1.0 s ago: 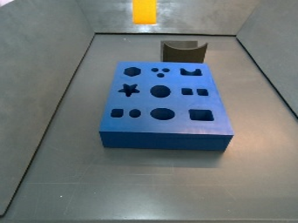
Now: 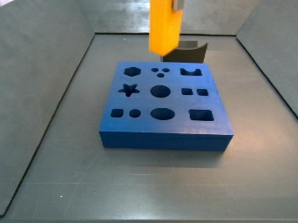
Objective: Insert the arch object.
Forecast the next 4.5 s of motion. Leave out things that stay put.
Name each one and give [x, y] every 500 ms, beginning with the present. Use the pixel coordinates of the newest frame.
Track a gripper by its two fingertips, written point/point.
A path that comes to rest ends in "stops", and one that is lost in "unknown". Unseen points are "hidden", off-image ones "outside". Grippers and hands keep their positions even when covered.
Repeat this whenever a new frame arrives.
orange arch block: [165, 24] [178, 30] [190, 36] [196, 42] [193, 46] [192, 48] [191, 50] [190, 53] [193, 61] [195, 66]
robot gripper: [178, 10]/[164, 6] [187, 23]/[176, 18] [196, 34]/[188, 28] [200, 40]/[196, 33] [196, 46]/[194, 39] [195, 48]/[193, 41] [193, 50]/[192, 43] [192, 53]/[191, 46] [195, 62]/[194, 54] [197, 67]/[196, 60]

